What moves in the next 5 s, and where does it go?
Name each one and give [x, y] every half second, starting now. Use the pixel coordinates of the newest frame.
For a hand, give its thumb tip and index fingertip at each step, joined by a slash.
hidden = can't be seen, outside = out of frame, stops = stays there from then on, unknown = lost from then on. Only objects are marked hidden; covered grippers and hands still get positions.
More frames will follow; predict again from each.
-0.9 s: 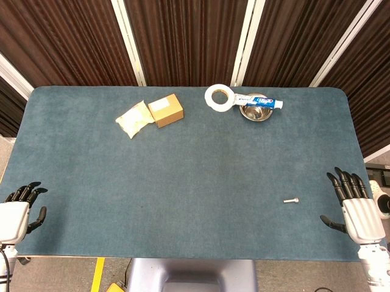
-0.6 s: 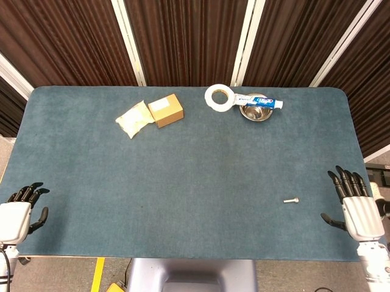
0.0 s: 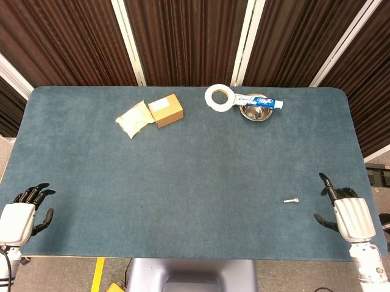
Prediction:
small silver bolt: [292, 201] [292, 201] [292, 201] [292, 201] [292, 201] [291, 200] [291, 198] [295, 198] [300, 199] stops
right robot hand: [314, 215]/[320, 173] [299, 217]/[296, 198] [291, 218]/[288, 203] [289, 207]/[285, 193] [286, 205]/[282, 193] [284, 202]/[281, 193] [285, 200]/[282, 195] [289, 201]/[288, 196] [297, 202]/[297, 197] [301, 201]/[302, 196] [297, 203]/[294, 182]

